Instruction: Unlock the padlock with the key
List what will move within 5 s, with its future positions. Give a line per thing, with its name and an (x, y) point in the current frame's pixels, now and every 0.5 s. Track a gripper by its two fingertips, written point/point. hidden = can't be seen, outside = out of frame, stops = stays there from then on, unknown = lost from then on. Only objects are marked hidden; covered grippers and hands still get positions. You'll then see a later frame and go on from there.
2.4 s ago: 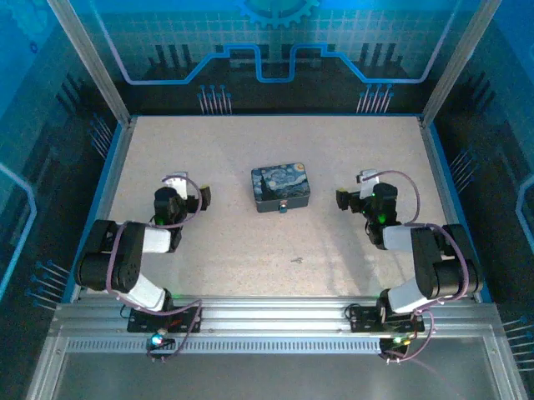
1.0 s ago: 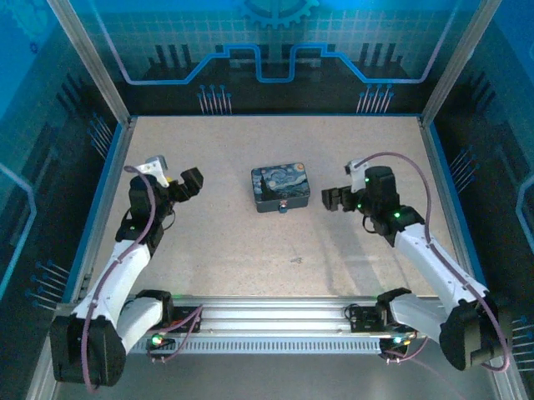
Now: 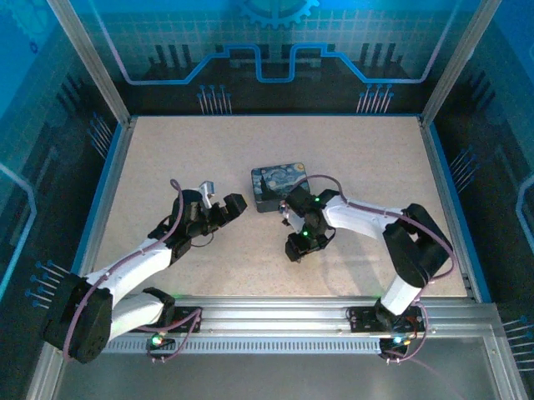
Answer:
small metal key: (296, 260) (296, 260) (295, 260) (291, 259) (283, 224) (275, 202) (273, 198) (272, 199) (261, 185) (260, 179) (262, 184)
robot's left gripper: (229, 214)/(246, 202) (229, 214)/(246, 202) (228, 213)/(245, 202) (227, 212)/(244, 201) (229, 202)/(244, 191) (255, 193)/(267, 187) (268, 195)/(275, 192) (272, 193)/(273, 193) (257, 180)/(257, 180) (259, 178)/(259, 178) (262, 182)/(262, 183)
robot's right gripper: (293, 259)/(305, 254) (295, 262)/(303, 258) (299, 262)/(302, 261) (296, 261)/(296, 261) (285, 227)/(285, 227) (279, 204)/(279, 205) (276, 202)/(276, 202) (275, 200)/(275, 200) (289, 199)/(295, 201) (277, 188)/(279, 183) (261, 190)/(262, 186)

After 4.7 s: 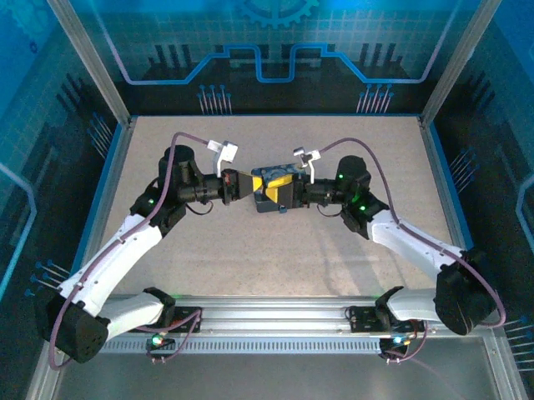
small metal key: (263, 182) (261, 184) (261, 185) (261, 186) (261, 186) (261, 187) (260, 187) (268, 191) (323, 192) (354, 209) (357, 215)
robot's left gripper: (261, 181)/(261, 181) (262, 183)/(262, 183) (262, 183)/(263, 183) (263, 183)/(263, 183) (263, 183)/(263, 183) (263, 183)/(263, 183) (262, 182)/(262, 182) (254, 174)/(262, 178) (260, 171)/(274, 173) (297, 181)/(314, 185) (304, 190)/(321, 195)
robot's right gripper: (268, 191)/(269, 186) (261, 189)/(262, 185) (260, 190)/(262, 186) (262, 196)/(263, 192) (262, 194)/(263, 191) (262, 193)/(263, 191) (262, 191)/(262, 191) (267, 194)/(267, 194) (323, 196)/(323, 196) (358, 216)/(358, 216) (358, 220)/(358, 220)

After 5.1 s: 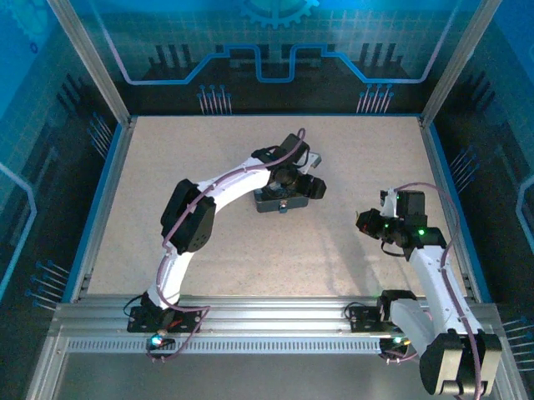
small metal key: (357, 216) (356, 216) (350, 215) (327, 208) (307, 199) (296, 196) stops
Starry Night tin box: (280, 188) (286, 192) (289, 193) stops
robot's left gripper: (304, 190)/(321, 195) (302, 203)/(317, 209) (301, 203)/(318, 211) (267, 170)/(291, 181) (245, 201)/(268, 213) (251, 210)/(271, 221) (260, 215)/(276, 224) (267, 212)/(281, 220) (272, 212)/(284, 218) (273, 210)/(284, 215) (278, 210)/(287, 215)
robot's right gripper: (358, 220)/(358, 220) (357, 220)/(357, 220) (352, 220)/(352, 220) (330, 213)/(330, 213) (308, 201)/(308, 201) (298, 198)/(298, 199) stops

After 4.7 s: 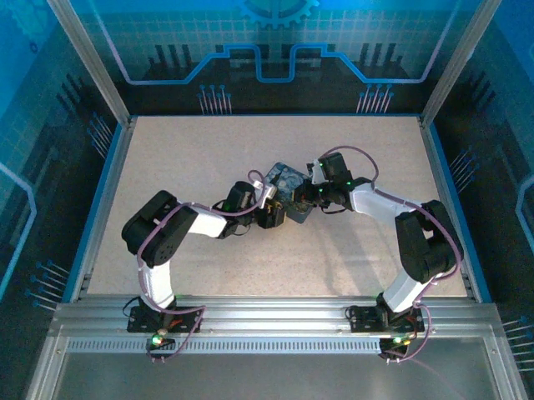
small metal key: (293, 195) (293, 195) (293, 195) (292, 195) (293, 196) (300, 204) (301, 213) (302, 210) (300, 213) (298, 218) (295, 223)
robot's right gripper: (294, 198)/(294, 198) (294, 198)/(294, 198) (294, 198)/(294, 198) (293, 198)/(293, 198) (292, 199)/(293, 199) (302, 201)/(302, 201) (303, 220)/(303, 220) (304, 211)/(304, 211) (305, 228)/(305, 228) (298, 227)/(298, 227) (296, 224)/(296, 224)

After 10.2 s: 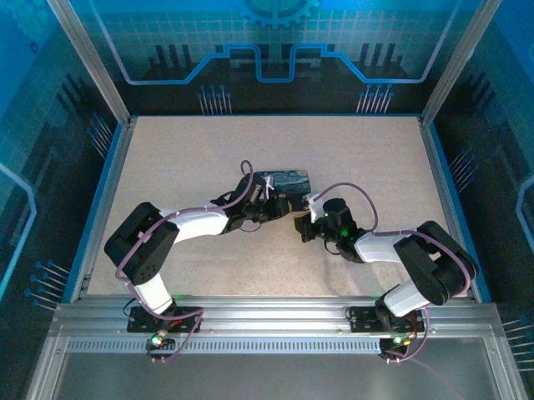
small metal key: (293, 216) (294, 215) (292, 213) (294, 213) (294, 217) (290, 220) (287, 221) (286, 222) (283, 223) hidden hidden
robot's left gripper: (286, 210)/(289, 209) (286, 209)/(290, 208) (285, 210)/(289, 209) (288, 212)/(292, 211) (281, 220)/(294, 216) (263, 222)/(276, 216) (267, 227)/(275, 218) (271, 226)/(275, 218) (273, 229)/(277, 221) (275, 226)/(278, 220) (276, 223)/(277, 220)
robot's right gripper: (294, 218)/(294, 218) (295, 216)/(295, 216) (292, 214)/(292, 214) (295, 217)/(295, 217) (293, 221)/(293, 221) (291, 223)/(291, 223) (287, 227)/(287, 227) (287, 227)/(287, 227) (283, 230)/(283, 230) (280, 231)/(280, 231) (278, 230)/(282, 232)

